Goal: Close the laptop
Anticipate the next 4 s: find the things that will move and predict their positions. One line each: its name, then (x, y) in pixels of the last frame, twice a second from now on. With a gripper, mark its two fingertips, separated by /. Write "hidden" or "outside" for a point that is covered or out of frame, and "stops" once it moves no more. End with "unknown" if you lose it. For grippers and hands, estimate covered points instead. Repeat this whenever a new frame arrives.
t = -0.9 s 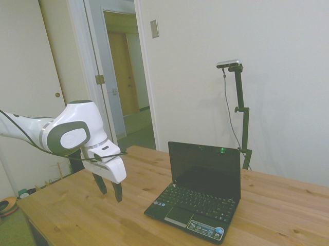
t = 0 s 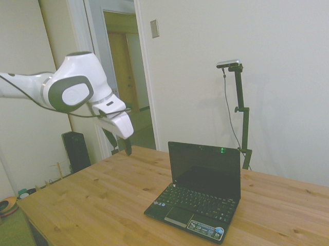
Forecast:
black laptop: (198, 191) (198, 191) (198, 191) (198, 191) (198, 191) (198, 191) (196, 195) (194, 203) (192, 210)
gripper: (131, 156)/(118, 148) (156, 129)/(143, 120) (177, 117)/(165, 110) (198, 126)/(186, 119) (204, 135)/(193, 128) (204, 143)/(199, 140) (195, 154)/(195, 153) (182, 177)/(182, 177) (180, 193)/(180, 193)

